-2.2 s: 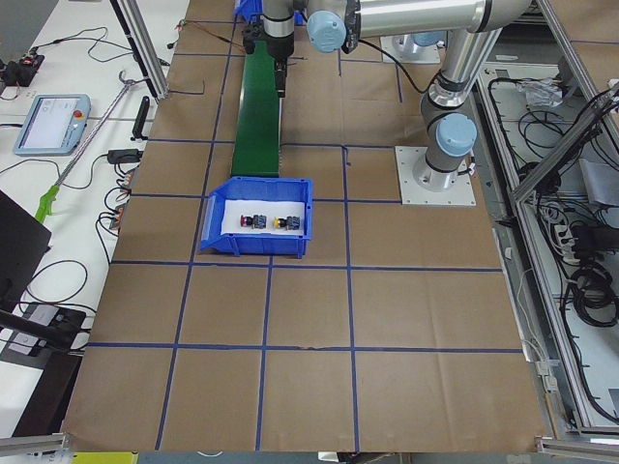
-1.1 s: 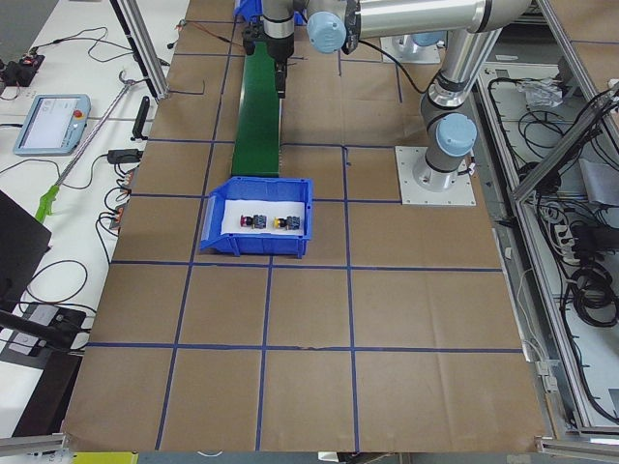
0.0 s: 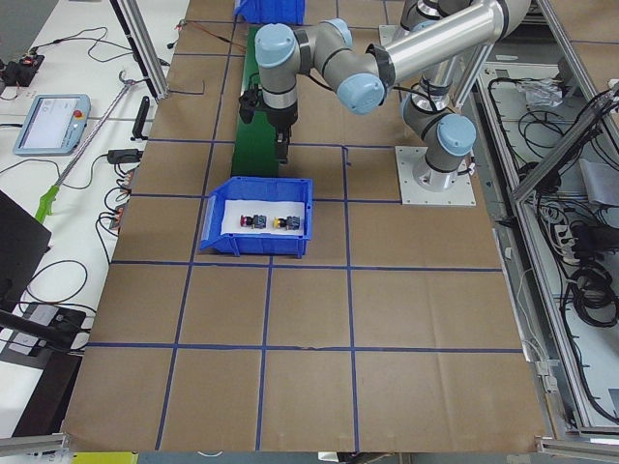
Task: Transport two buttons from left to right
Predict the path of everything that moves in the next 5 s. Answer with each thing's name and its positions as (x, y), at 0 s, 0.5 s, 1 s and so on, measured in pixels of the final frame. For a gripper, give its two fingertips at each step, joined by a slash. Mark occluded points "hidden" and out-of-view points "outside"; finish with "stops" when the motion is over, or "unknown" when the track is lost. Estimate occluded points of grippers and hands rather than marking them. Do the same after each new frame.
yellow push button: (287, 223) (287, 223) (287, 223) (287, 223) (287, 223) (287, 223) (287, 222) (279, 220) (273, 203) (266, 179) (257, 150)
robot's left gripper: (284, 162)/(287, 138) (296, 202)/(299, 175) (293, 215)/(295, 189) (282, 220)/(286, 195) (282, 230)/(286, 206) (284, 232)/(288, 209) (286, 231)/(289, 213) (281, 228)/(283, 217) (270, 214)/(272, 202) (266, 189)/(268, 176) (251, 147)/(253, 136)

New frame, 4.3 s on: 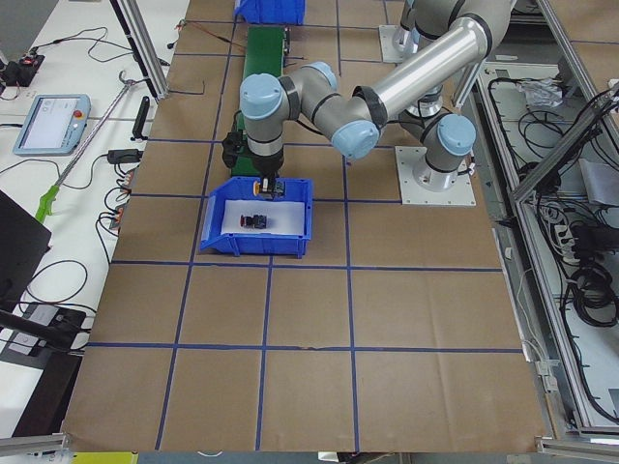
yellow push button: (269, 188) (260, 160) (251, 131) (249, 122) (252, 134) (255, 137) (255, 133) hidden hidden hidden hidden
robot's left gripper: (269, 197)/(271, 184) (255, 162)/(257, 151) (248, 125)/(250, 116) (250, 131)/(252, 122) (255, 144)/(256, 135) (254, 146)/(256, 131) (250, 134)/(252, 114) (257, 112)/(259, 92) (255, 131)/(258, 110) (257, 168)/(261, 144) (256, 193)/(260, 167)

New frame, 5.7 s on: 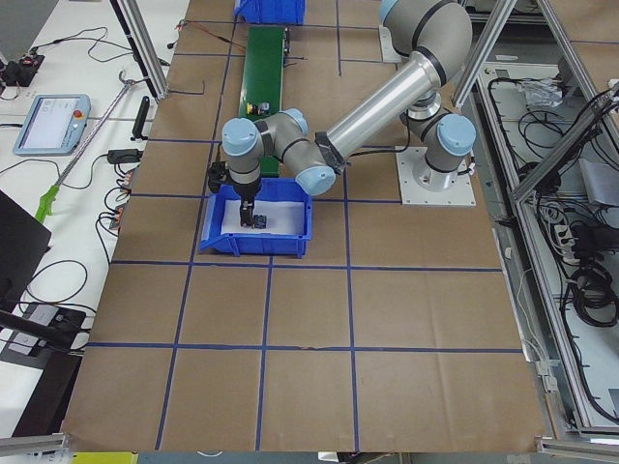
yellow push button: (258, 108) (258, 104) (258, 100) (259, 97) (259, 93) hidden hidden hidden hidden hidden hidden
red push button: (253, 221) (253, 221) (253, 221) (252, 218) (250, 214) (252, 201) (256, 178) (256, 159) (256, 141) (255, 133) (253, 142)
robot's left gripper: (249, 220)/(253, 195) (250, 229)/(254, 206) (252, 231)/(255, 208) (253, 228)/(255, 215) (249, 224)/(250, 213) (252, 207)/(254, 196) (258, 187)/(260, 175) (254, 156)/(255, 145) (255, 133)/(255, 124) (257, 139)/(257, 129) (255, 151)/(256, 142)
robot's right gripper: outside outside outside outside outside outside outside (275, 1)/outside (261, 15)/(263, 2) (259, 26)/(261, 13) (258, 28)/(260, 15)

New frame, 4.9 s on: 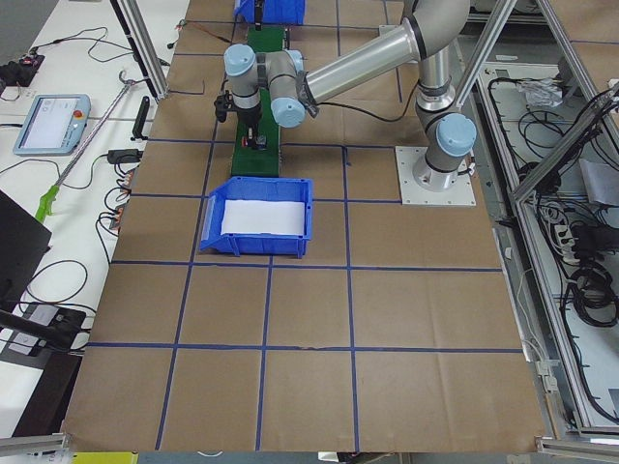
red push button: (253, 142) (253, 142) (253, 141) (254, 139) (255, 134) (256, 129) (256, 124) (257, 120) (257, 116) (258, 112) (258, 107)
robot's left gripper: (255, 150)/(256, 141) (254, 153)/(255, 143) (249, 152)/(250, 132) (254, 141)/(255, 120) (269, 120)/(270, 100) (285, 104)/(286, 84) (283, 97)/(284, 76) (284, 93)/(285, 72) stops
robot's right gripper: (258, 28)/(260, 15) (259, 33)/(261, 20) (255, 35)/(258, 22) (258, 42)/(262, 31) (262, 51)/(266, 39) (264, 55)/(267, 42) (263, 46)/(264, 39) (263, 7)/(264, 1) outside outside outside

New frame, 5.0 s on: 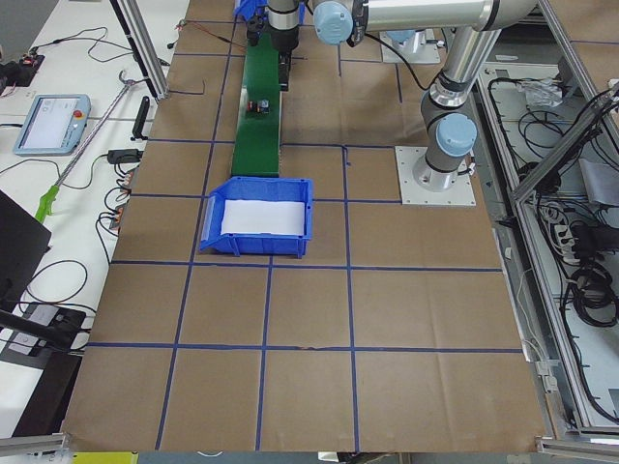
red push button: (258, 106) (258, 102) (258, 99) (258, 95) (259, 91) (259, 87) (260, 84) (260, 81) (260, 76) (261, 72) (261, 68)
robot's right gripper: outside (288, 3)/outside (287, 3)/outside outside outside outside outside outside outside (273, 0)/outside (272, 9)/outside

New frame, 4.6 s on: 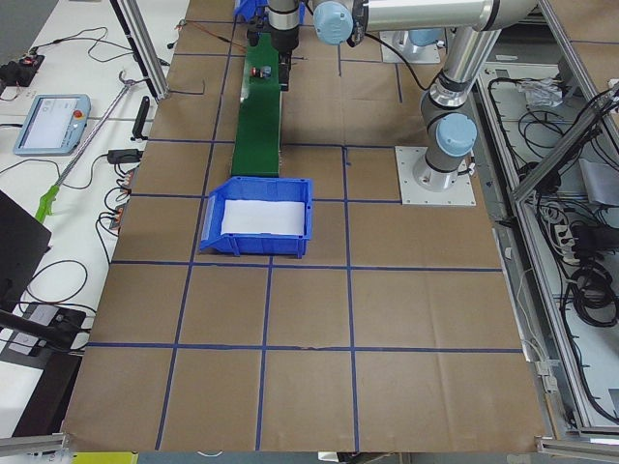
red push button: (261, 72) (261, 67) (261, 63) (261, 58) (262, 55) (262, 53) hidden hidden hidden hidden hidden
robot's right gripper: (273, 2)/outside (272, 10)/outside (271, 17)/(275, 4) (266, 27)/(270, 15) (264, 38)/(268, 26) (263, 47)/(267, 35) (261, 53)/(265, 41) (265, 48)/(267, 42) (267, 21)/(269, 15) outside outside

